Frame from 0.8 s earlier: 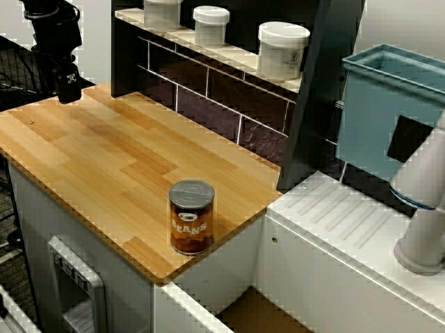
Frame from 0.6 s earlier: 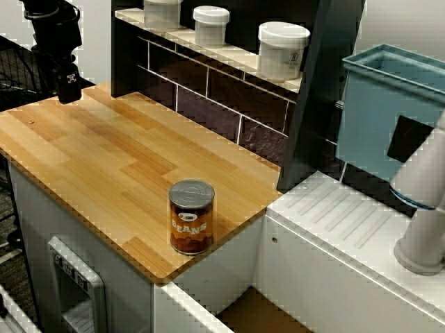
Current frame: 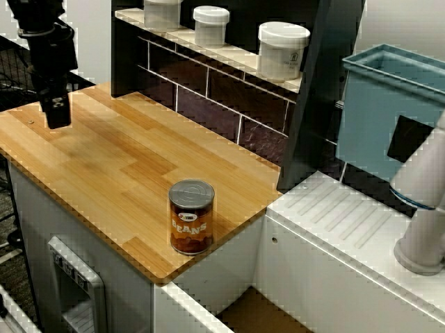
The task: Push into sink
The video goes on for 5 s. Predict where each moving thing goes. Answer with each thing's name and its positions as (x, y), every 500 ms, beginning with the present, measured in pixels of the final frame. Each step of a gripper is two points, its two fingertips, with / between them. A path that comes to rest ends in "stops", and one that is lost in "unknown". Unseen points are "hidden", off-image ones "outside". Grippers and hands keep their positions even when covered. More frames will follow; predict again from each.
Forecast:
orange can of beans: (191, 217) (191, 217) (191, 217) (191, 217) (191, 217) (191, 217) (191, 217) (193, 217) (204, 215) (215, 213) (231, 214)
black robot gripper: (60, 127)/(57, 123) (62, 149)/(60, 144) (70, 165)/(67, 160) (86, 177)/(83, 172) (102, 194)/(99, 188) (118, 204)/(115, 198) (141, 218)/(138, 212) (155, 231)/(153, 224) (174, 235)/(171, 229) (192, 239)/(190, 233) (207, 241)/(204, 235)

